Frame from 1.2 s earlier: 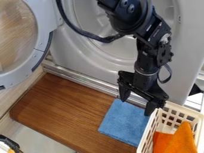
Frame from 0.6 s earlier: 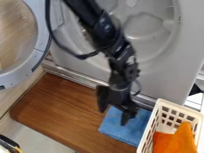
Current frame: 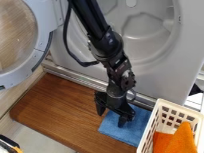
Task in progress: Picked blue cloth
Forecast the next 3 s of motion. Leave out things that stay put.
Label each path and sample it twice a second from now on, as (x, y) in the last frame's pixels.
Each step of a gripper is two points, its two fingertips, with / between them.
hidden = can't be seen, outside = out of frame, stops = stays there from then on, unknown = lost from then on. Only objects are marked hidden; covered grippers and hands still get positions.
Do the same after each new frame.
blue cloth: (126, 122) (126, 122) (127, 123) (136, 117) (145, 111) (158, 120) (166, 126)
black robot gripper: (100, 115)/(120, 127) (102, 119)/(122, 129) (107, 121)/(123, 129) (120, 112)/(132, 119) (133, 103)/(141, 109) (146, 111)/(155, 118) (154, 115)/(164, 123)

